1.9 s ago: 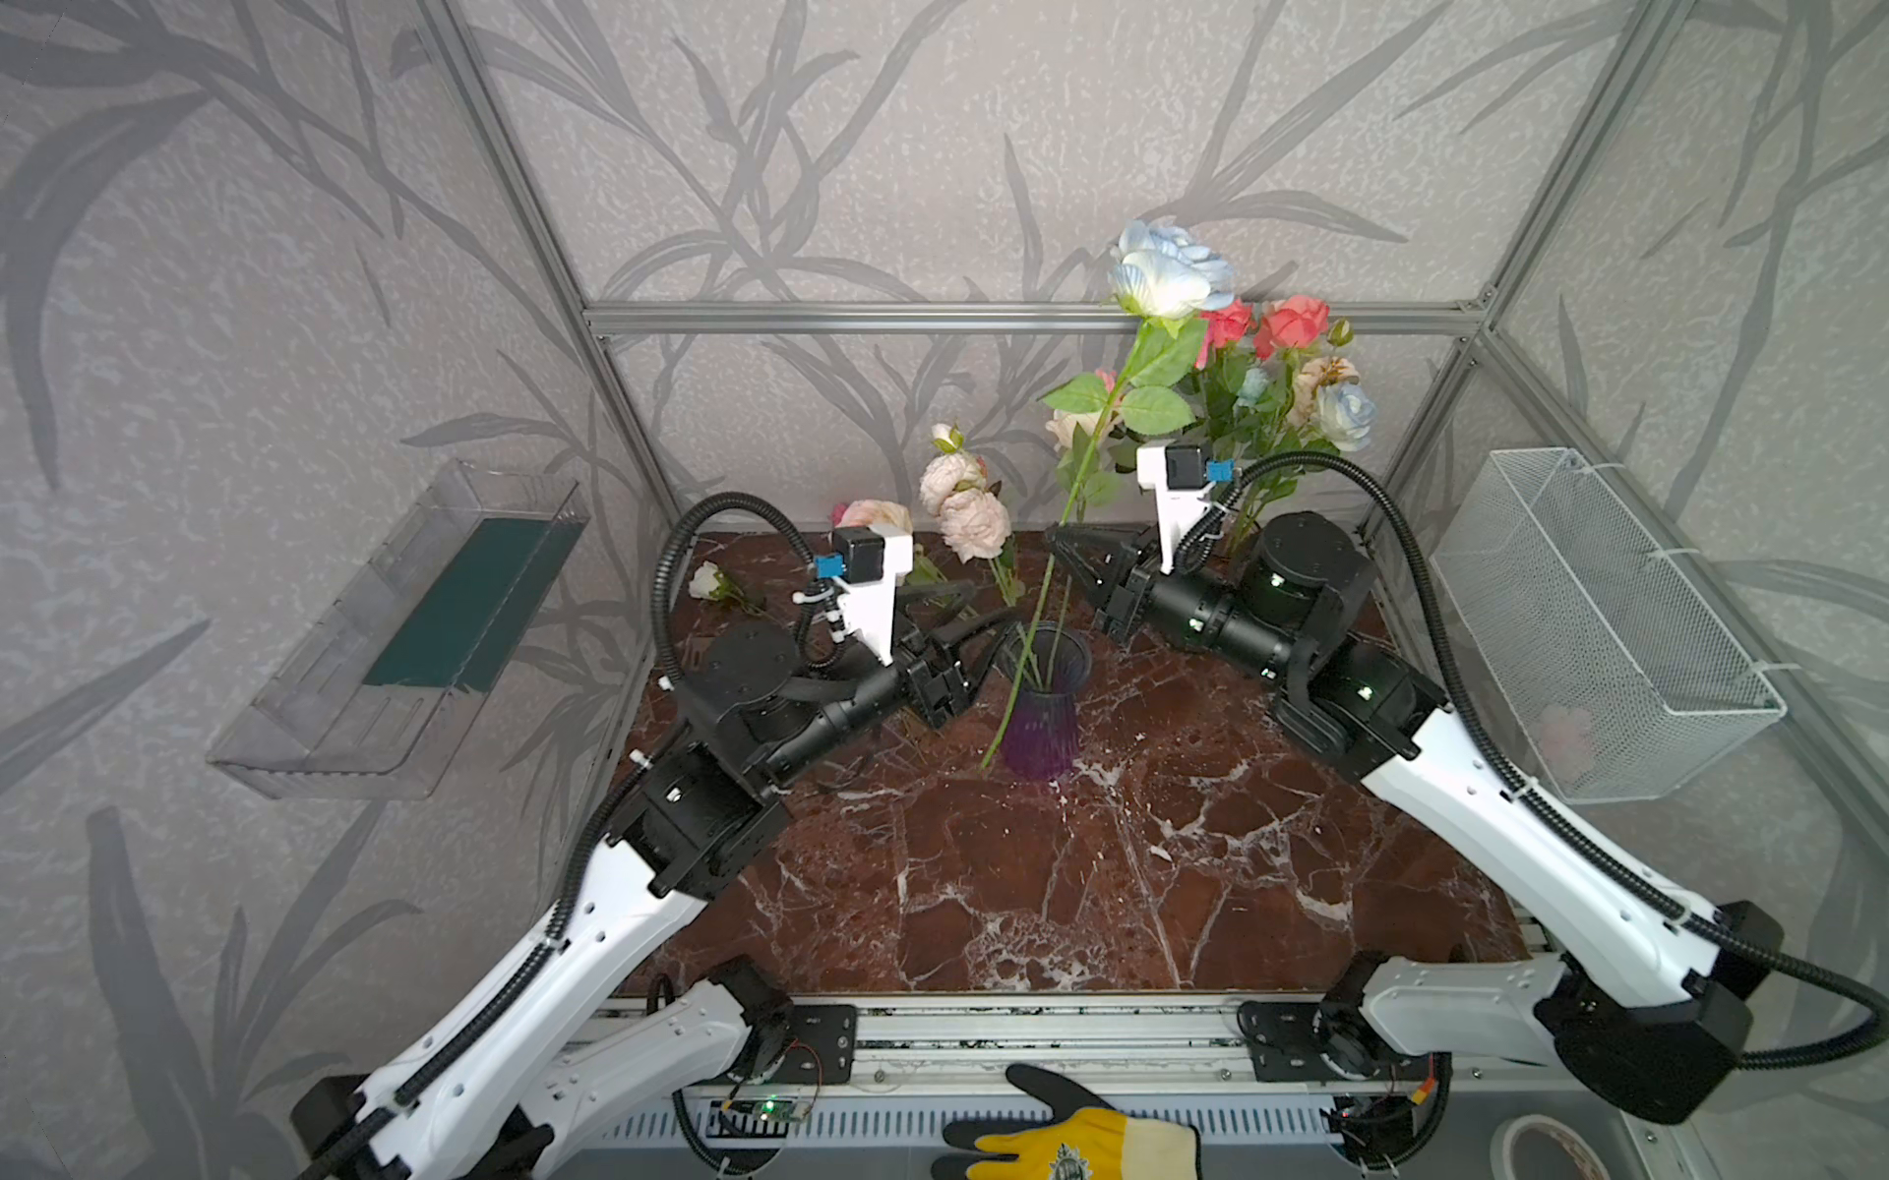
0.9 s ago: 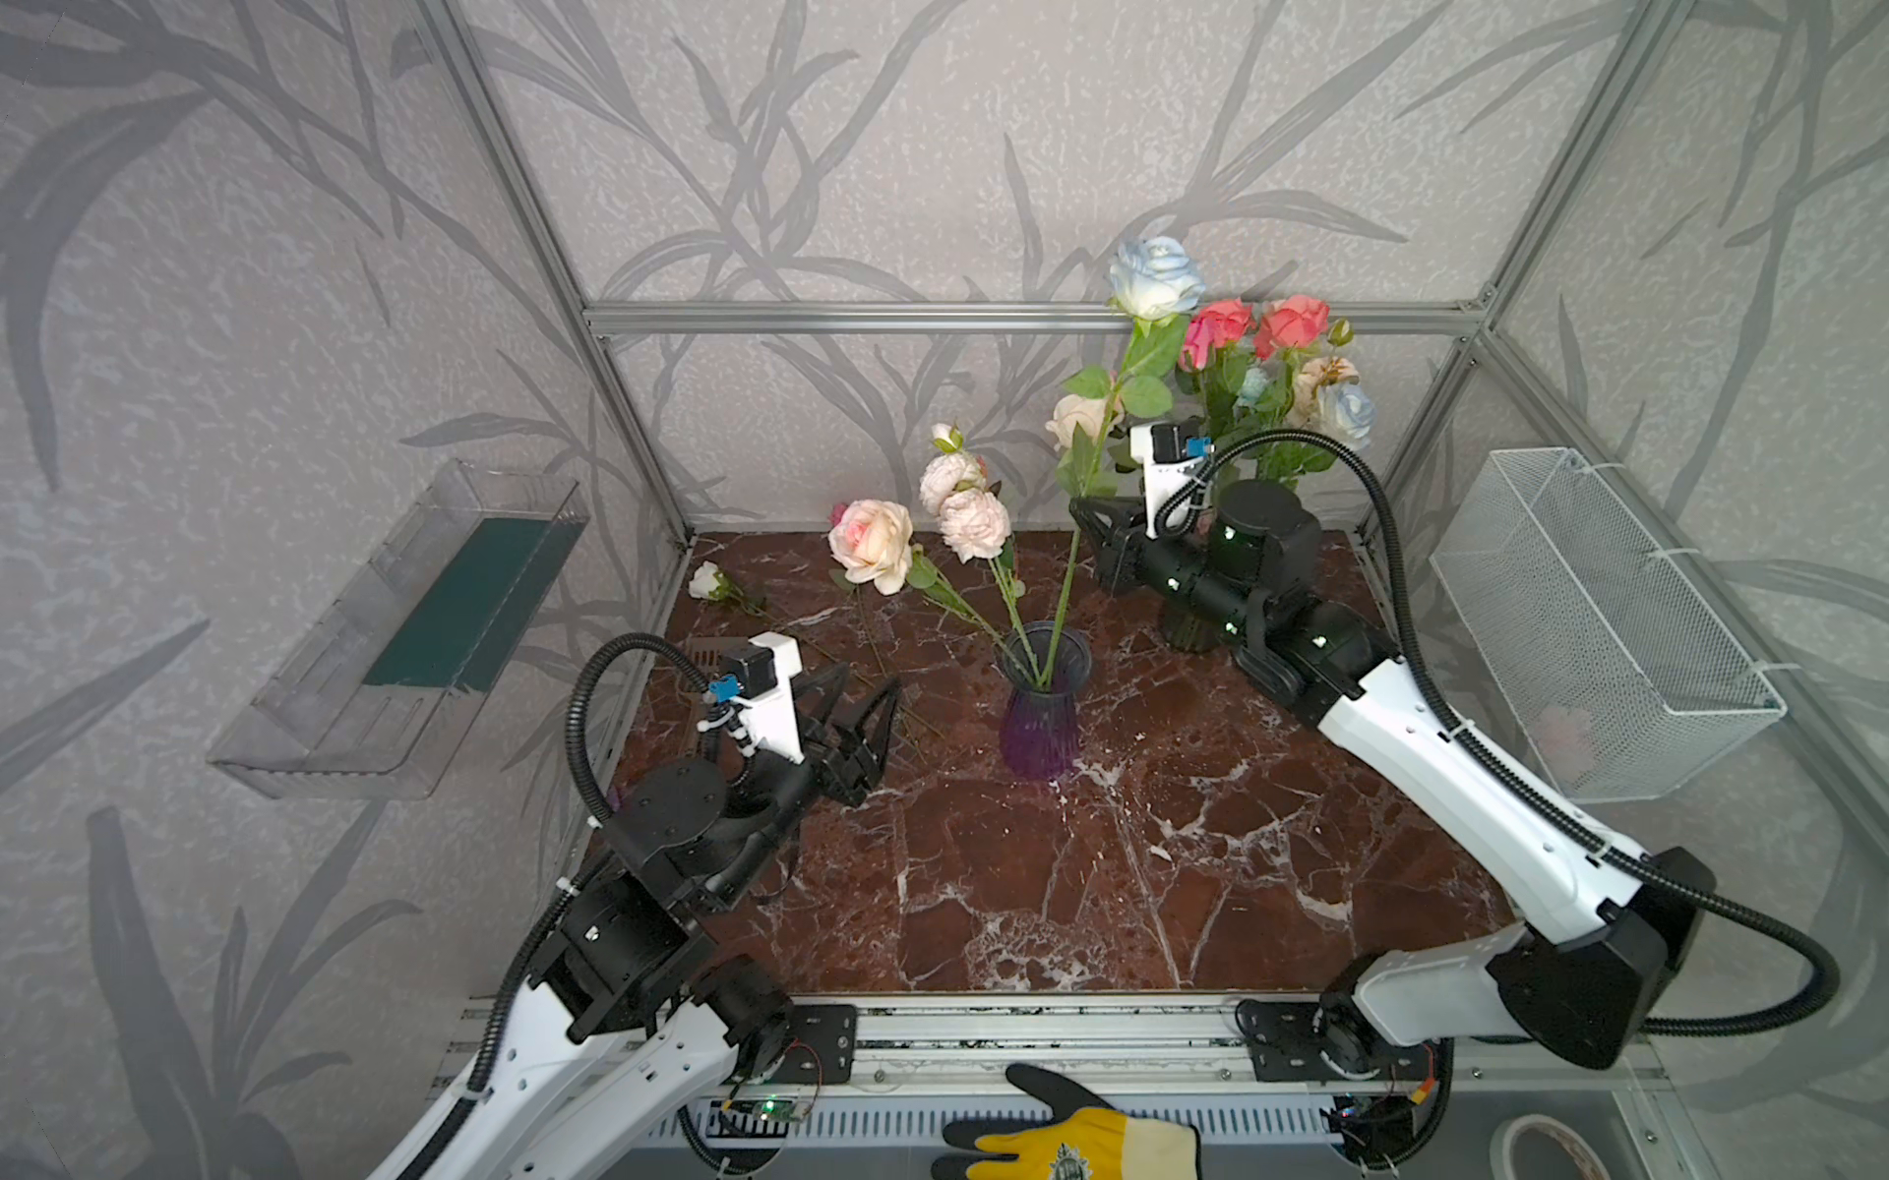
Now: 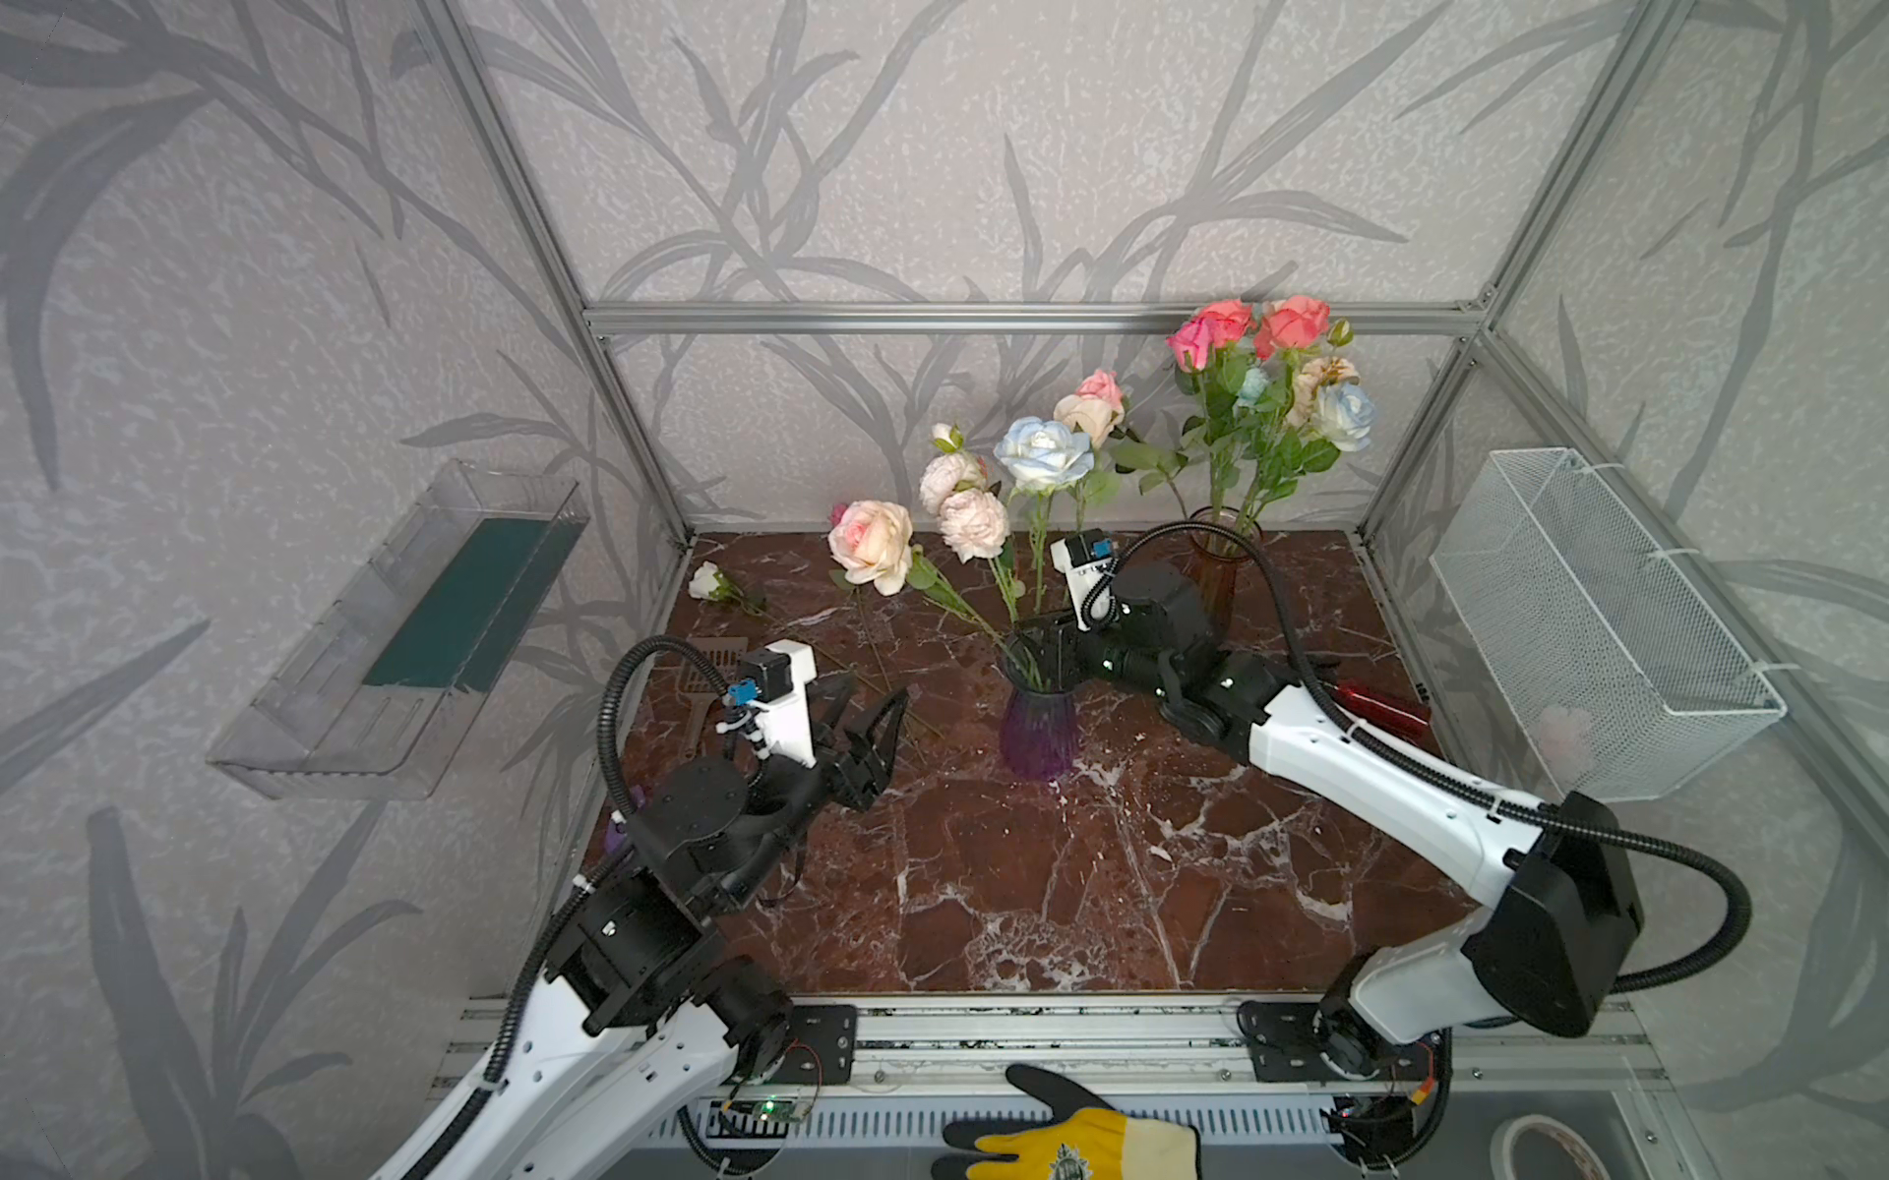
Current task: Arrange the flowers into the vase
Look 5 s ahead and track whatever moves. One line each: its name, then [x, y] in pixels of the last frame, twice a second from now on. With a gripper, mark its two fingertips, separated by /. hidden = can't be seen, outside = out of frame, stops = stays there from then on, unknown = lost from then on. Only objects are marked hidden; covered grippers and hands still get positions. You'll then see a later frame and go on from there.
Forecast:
pale blue rose: [1042, 560] [1061, 544] [1101, 540] stops
bright pink rose: [862, 643] [862, 643] [862, 643] [862, 643] [862, 643] [862, 643] [867, 605] [804, 544] [781, 490] [818, 500] [826, 499]
robot's left gripper: [861, 678]/[906, 692] [870, 676]/[916, 687] [842, 681]/[890, 678] [825, 688]/[859, 669] [856, 656]/[883, 645] [870, 658]/[875, 657] [875, 628]/[875, 628] [826, 608]/[827, 608] [807, 637]/[808, 637] [846, 633]/[846, 633] [851, 631]/[851, 631]
robot's right gripper: [1017, 626]/[1034, 620] [1040, 617]/[1066, 608] [1079, 608]/[1106, 597] [1136, 659]/[1164, 648] [1160, 682]/[1187, 674] [1157, 686]/[1183, 680] [1161, 684]/[1186, 678] [1159, 657]/[1183, 649] [1037, 601]/[1059, 582] [876, 566]/[897, 540] [820, 569]/[834, 554]

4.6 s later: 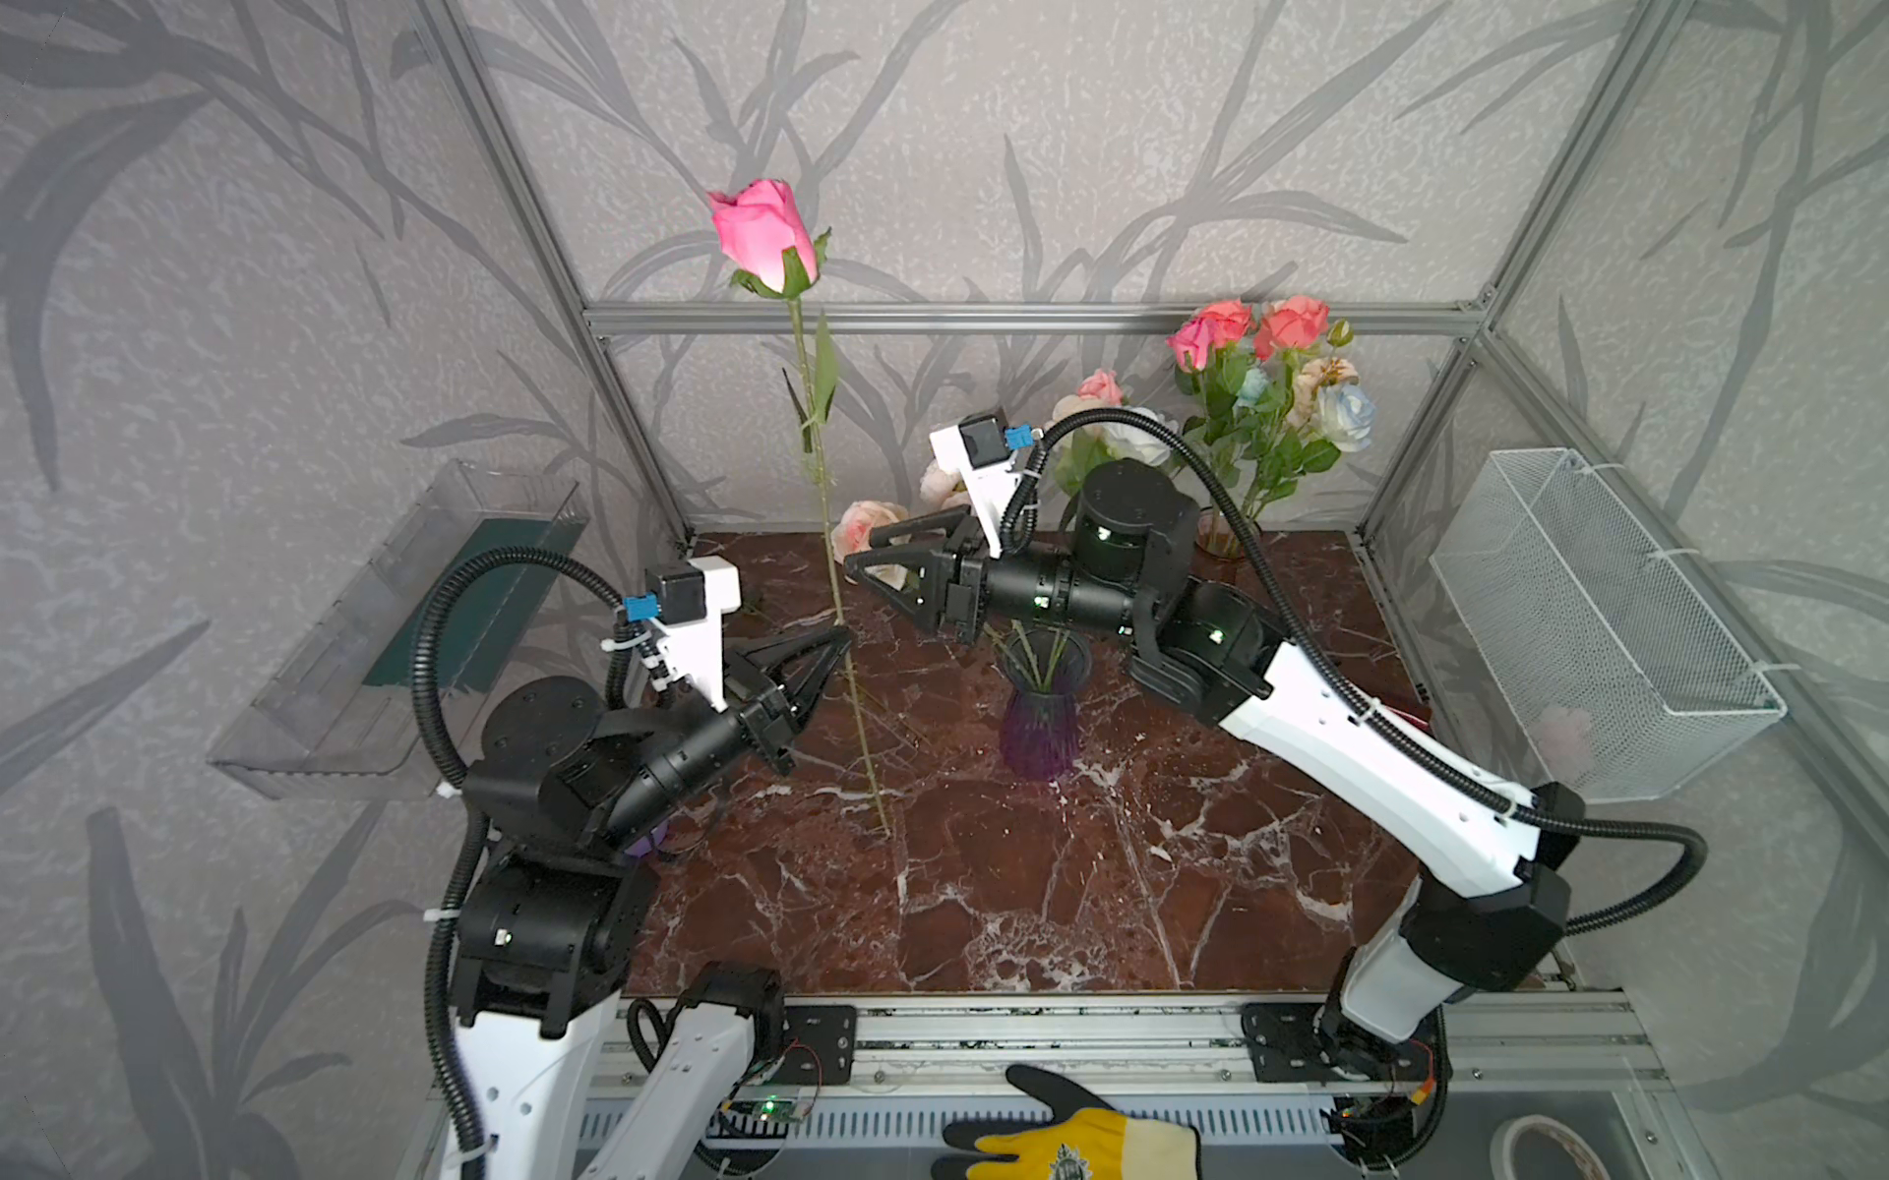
bright pink rose: [821, 501] [828, 498] [834, 496] [844, 496] [885, 506] [956, 531] [1028, 556] [1028, 563] [1011, 567] stops
robot's left gripper: [847, 633]/[848, 633] [851, 631]/[851, 631] [857, 622]/[857, 622] [858, 626]/[858, 626] [787, 611]/[845, 630] [737, 628]/[795, 609] [760, 635]/[813, 612] [767, 640]/[818, 614] [761, 630]/[796, 600] [774, 634]/[799, 611] [781, 649]/[797, 635]
robot's right gripper: [849, 565]/[870, 542] [824, 577]/[844, 557] [866, 583]/[887, 559] [825, 570]/[826, 569] [930, 561]/[931, 560] [1100, 472]/[1101, 472] [1049, 551]/[1061, 547] [1057, 587]/[1088, 576] [1158, 626]/[1190, 615] [1172, 669]/[1204, 658] [1171, 685]/[1202, 674]

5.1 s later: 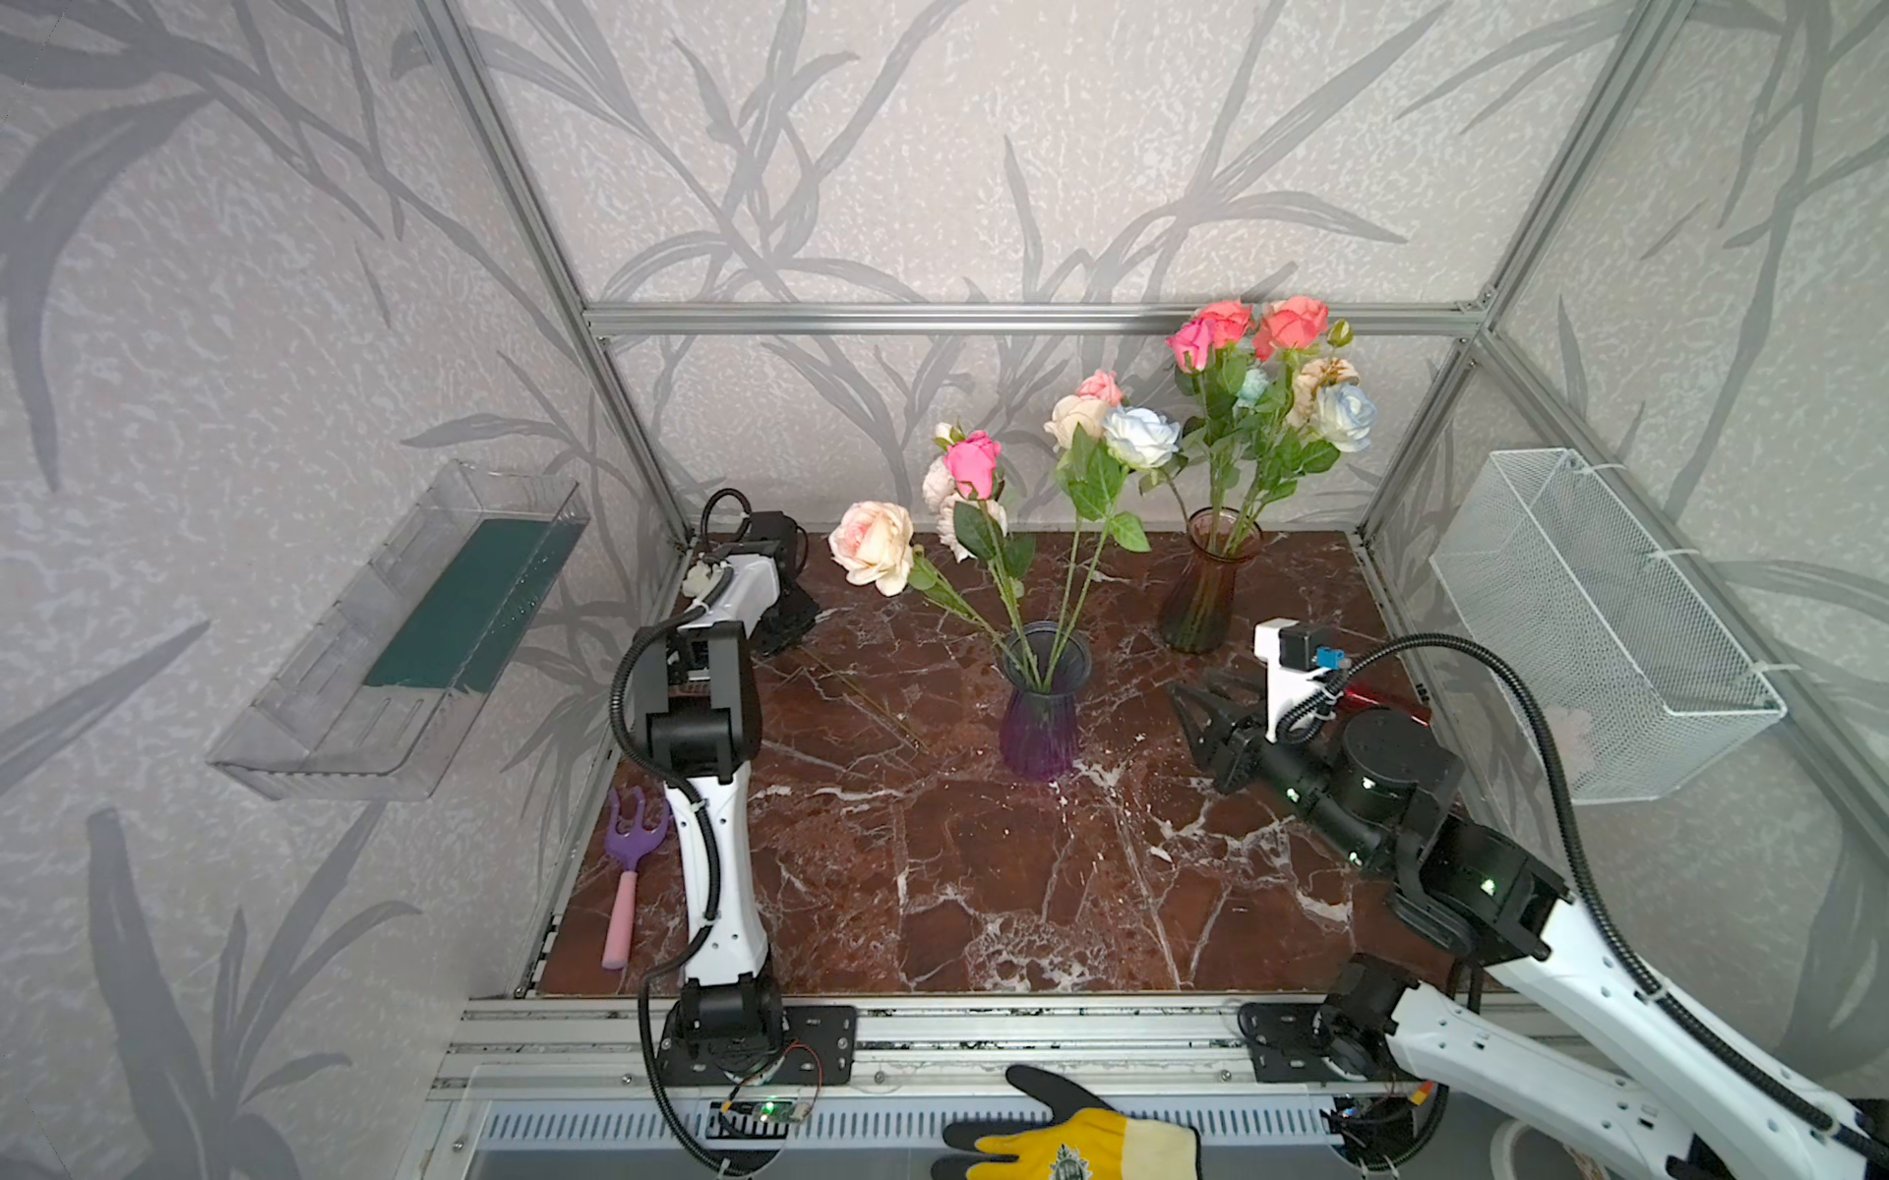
white rose: [794, 649] [791, 646] [786, 641] [855, 592] [935, 537] [1016, 482] [1076, 416] [1105, 385] [1073, 502] [1066, 546] [1069, 546]
robot's left gripper: [782, 646]/[796, 634] [792, 640]/[795, 638] [795, 628]/[795, 628] [783, 562]/[783, 562] [836, 519]/[836, 519] [1005, 540]/[1005, 540] [1117, 460]/[1118, 460] [1103, 431]/[1103, 431] [1083, 539]/[1083, 539] [1059, 550]/[1082, 557] [1047, 566]/[1082, 580]
robot's right gripper: [1171, 685]/[1202, 674] [1171, 687]/[1202, 676] [1176, 686]/[1207, 676] [1180, 687]/[1211, 677] [1177, 687]/[1209, 679] [1198, 668]/[1231, 662] [1210, 665]/[1243, 661] [1219, 660]/[1251, 657] [1208, 666]/[1239, 664] stops

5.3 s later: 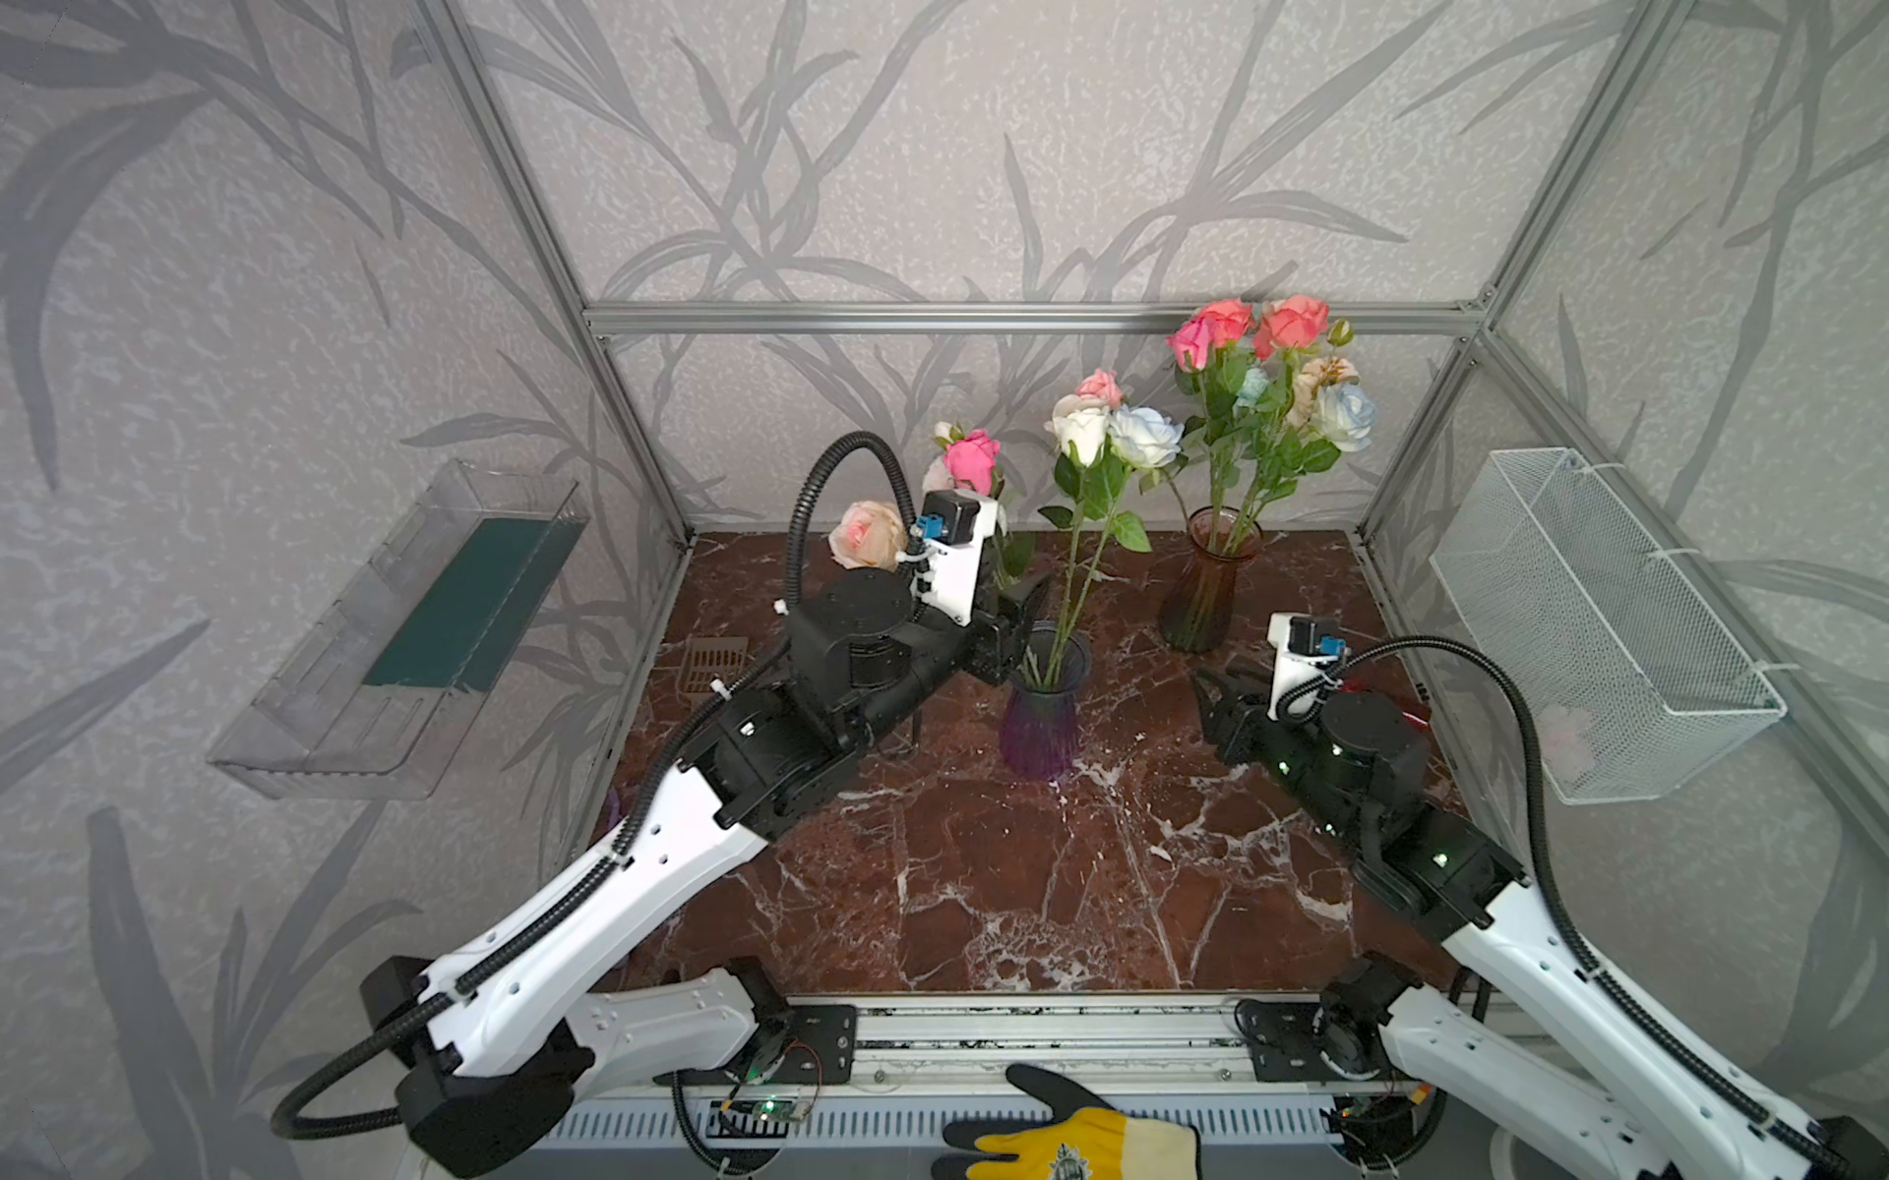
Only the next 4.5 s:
robot's left gripper: [1000, 557]/[1046, 578] [799, 640]/[894, 659] [745, 708]/[840, 710] [706, 695]/[792, 676] [719, 712]/[793, 693] [731, 688]/[802, 673] stops
robot's right gripper: [1196, 667]/[1227, 665] [1218, 663]/[1293, 650] [1217, 725]/[1299, 702] [1206, 697]/[1286, 672] [1217, 693]/[1292, 676] [1223, 683]/[1297, 672] [1212, 680]/[1280, 672] stops

